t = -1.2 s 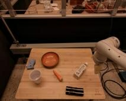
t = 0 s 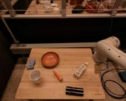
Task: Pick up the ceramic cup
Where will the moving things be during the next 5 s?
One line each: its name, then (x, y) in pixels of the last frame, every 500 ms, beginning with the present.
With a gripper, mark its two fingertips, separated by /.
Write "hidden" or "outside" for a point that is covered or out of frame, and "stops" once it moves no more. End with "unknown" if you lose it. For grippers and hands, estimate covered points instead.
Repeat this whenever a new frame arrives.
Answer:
robot's right gripper: (97, 73)/(93, 59) (95, 73)/(91, 59) (87, 72)/(82, 58) (81, 73)/(75, 58) (77, 73)/(69, 59) (72, 72)/(63, 58) (66, 71)/(55, 58) (61, 71)/(49, 60) (57, 71)/(44, 61) (54, 71)/(41, 63) (52, 72)/(39, 65)

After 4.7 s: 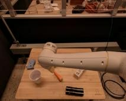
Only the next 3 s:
robot's right gripper: (53, 72)/(39, 64) (50, 73)/(37, 66) (49, 75)/(35, 69) (48, 77)/(34, 71) (47, 79)/(33, 73) (47, 80)/(33, 75) (44, 81)/(36, 77)

